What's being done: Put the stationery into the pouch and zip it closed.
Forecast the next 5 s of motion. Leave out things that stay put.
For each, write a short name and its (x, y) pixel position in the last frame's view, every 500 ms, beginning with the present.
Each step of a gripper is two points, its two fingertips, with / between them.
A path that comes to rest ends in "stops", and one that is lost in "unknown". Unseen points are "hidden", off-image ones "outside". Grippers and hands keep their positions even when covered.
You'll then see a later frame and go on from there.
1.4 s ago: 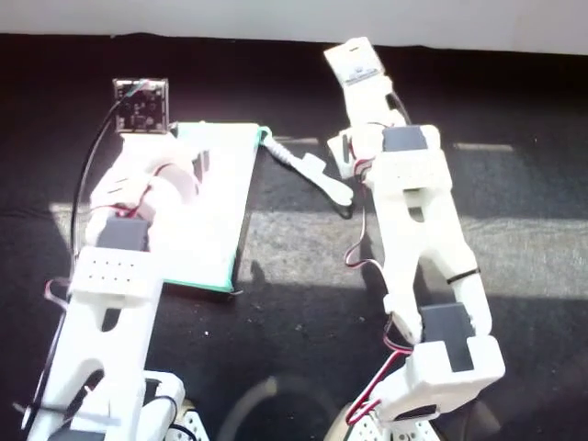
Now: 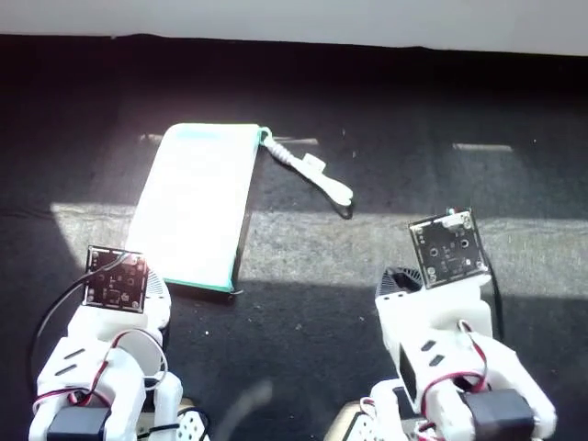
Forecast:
left gripper: (158, 278)/(148, 276) (173, 298)/(163, 296) (174, 323)/(165, 321) (173, 336)/(164, 334) stops
right gripper: (400, 273)/(390, 275) (400, 297)/(390, 298) (404, 323)/(394, 323) (401, 334)/(391, 334) stops

